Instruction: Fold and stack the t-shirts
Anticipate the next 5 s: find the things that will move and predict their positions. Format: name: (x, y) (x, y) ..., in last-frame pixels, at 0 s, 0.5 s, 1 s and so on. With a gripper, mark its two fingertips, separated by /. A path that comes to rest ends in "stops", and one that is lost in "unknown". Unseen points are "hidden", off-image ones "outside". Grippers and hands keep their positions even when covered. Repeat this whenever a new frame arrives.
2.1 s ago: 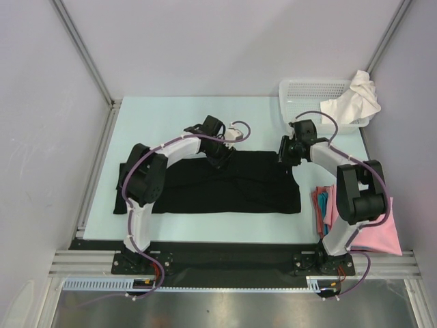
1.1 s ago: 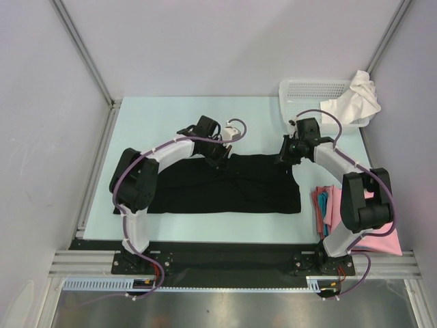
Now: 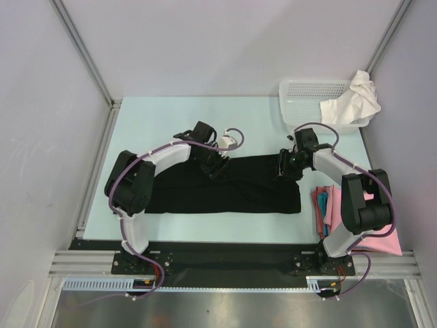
black t-shirt: (210, 186) (210, 186) (210, 185) (208, 184) (205, 183) (204, 183) (201, 183) (208, 178) (224, 175) (229, 173) (230, 173)
robot's left gripper: (217, 172)/(224, 180) (138, 155)/(155, 159) (124, 168)/(136, 170) (125, 171)/(125, 171) (121, 175)/(121, 175) (122, 178)/(122, 178) (132, 186)/(132, 186) (167, 205)/(167, 205) (202, 215)/(202, 215) (216, 211)/(216, 215) (187, 223)/(188, 232)
robot's right gripper: (274, 178)/(282, 180) (283, 155)/(292, 157) (287, 159)/(288, 159) (285, 151)/(285, 151) (275, 149)/(285, 150) (285, 187)/(291, 188) (280, 172)/(280, 172) (261, 133)/(261, 133) (254, 116)/(254, 116) (248, 102)/(256, 103) (255, 101)/(265, 102)

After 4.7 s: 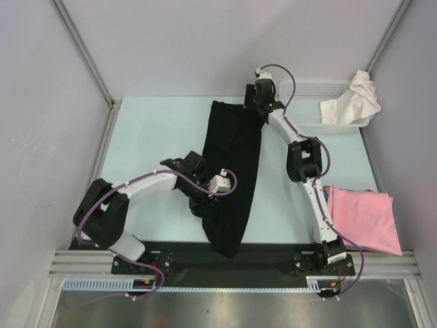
black t-shirt: (230, 173) (230, 173) (230, 173) (230, 170) (230, 169) (230, 169) (230, 169) (230, 169) (230, 171) (230, 154) (230, 148)
robot's left gripper: (209, 212)/(210, 219) (183, 223)/(185, 232) (183, 210)/(186, 220) (184, 207)/(187, 217) (193, 202)/(195, 213) (197, 211)/(190, 223) (207, 219)/(199, 230) (203, 225)/(203, 225) (204, 238)/(204, 238) (211, 187)/(211, 187) (206, 163)/(206, 163)
robot's right gripper: (246, 102)/(257, 102) (258, 101)/(267, 102) (261, 121)/(266, 122) (256, 110)/(256, 110) (247, 104)/(260, 110) (251, 133)/(267, 136) (248, 222)/(261, 221) (253, 236)/(257, 236) (257, 238)/(257, 238) (258, 191)/(258, 191) (254, 161)/(254, 161)

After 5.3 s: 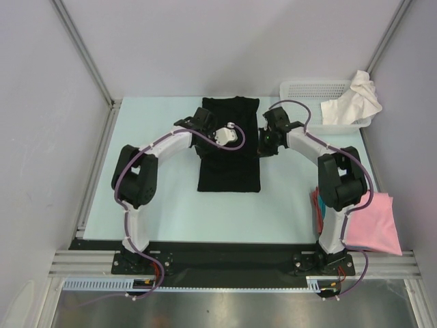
black t-shirt: (229, 146) (229, 145) (229, 145) (229, 145) (229, 145) (229, 145) (229, 145) (229, 154) (231, 169) (230, 166) (230, 164)
robot's left gripper: (208, 154)/(208, 154) (205, 146)/(209, 154) (187, 127)/(197, 134) (205, 142)/(210, 147) (203, 140)/(209, 144) (204, 151)/(210, 160) (201, 178)/(204, 189) (202, 188)/(202, 188) (187, 203)/(187, 203) (204, 144)/(204, 144) (206, 133)/(211, 140)
robot's right gripper: (256, 156)/(256, 156) (257, 150)/(265, 152) (250, 148)/(254, 148) (243, 148)/(245, 149) (250, 144)/(254, 144) (251, 175)/(264, 175) (253, 186)/(261, 188) (257, 192)/(257, 192) (254, 220)/(254, 220) (265, 161)/(265, 161) (265, 150)/(272, 152)

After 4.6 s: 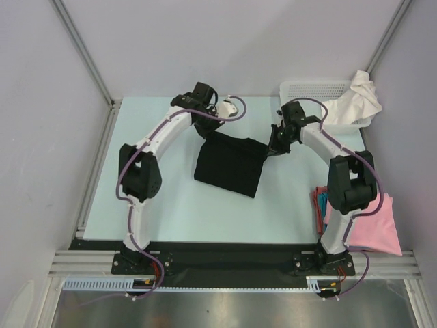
black t-shirt: (230, 164) (230, 164) (230, 164) (233, 164) (247, 170) (271, 186) (299, 194) (327, 202) (336, 207) (339, 212) (349, 208)
robot's left gripper: (210, 136)/(210, 136) (199, 120)/(211, 133) (182, 141)/(197, 149) (176, 150)/(191, 158) (170, 151)/(186, 159) (164, 144)/(181, 153) (157, 141)/(174, 149) (157, 141)/(174, 149) (156, 136)/(173, 144) (157, 136)/(174, 144) (159, 134)/(175, 142)
robot's right gripper: (267, 155)/(267, 155) (269, 146)/(280, 149) (259, 156)/(277, 161) (253, 161)/(255, 162) (271, 166)/(271, 166) (297, 179)/(297, 179) (321, 187)/(321, 187) (338, 180)/(338, 180) (348, 178)/(348, 178) (370, 201)/(370, 201) (379, 192)/(379, 192)

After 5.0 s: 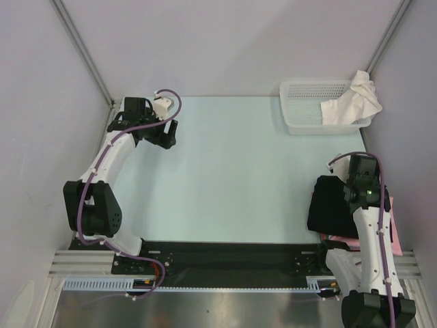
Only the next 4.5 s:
black t-shirt: (348, 208) (354, 207) stops
robot's left gripper: (159, 134)/(175, 142) (155, 133)/(171, 141) (151, 133)/(167, 140) (152, 132)/(168, 139) (152, 131)/(168, 138) (148, 131)/(164, 138) (148, 133)/(164, 140) (146, 133)/(162, 139) (145, 134)/(161, 140) (138, 156)/(157, 164)
robot's right gripper: (379, 192)/(379, 192) (381, 189)/(381, 189) (374, 175)/(400, 163) (387, 173)/(403, 197) (392, 227)/(388, 248) (391, 235)/(388, 246) (394, 240)/(394, 240) (409, 239)/(409, 239) (402, 194)/(412, 220) (324, 153)/(347, 161)

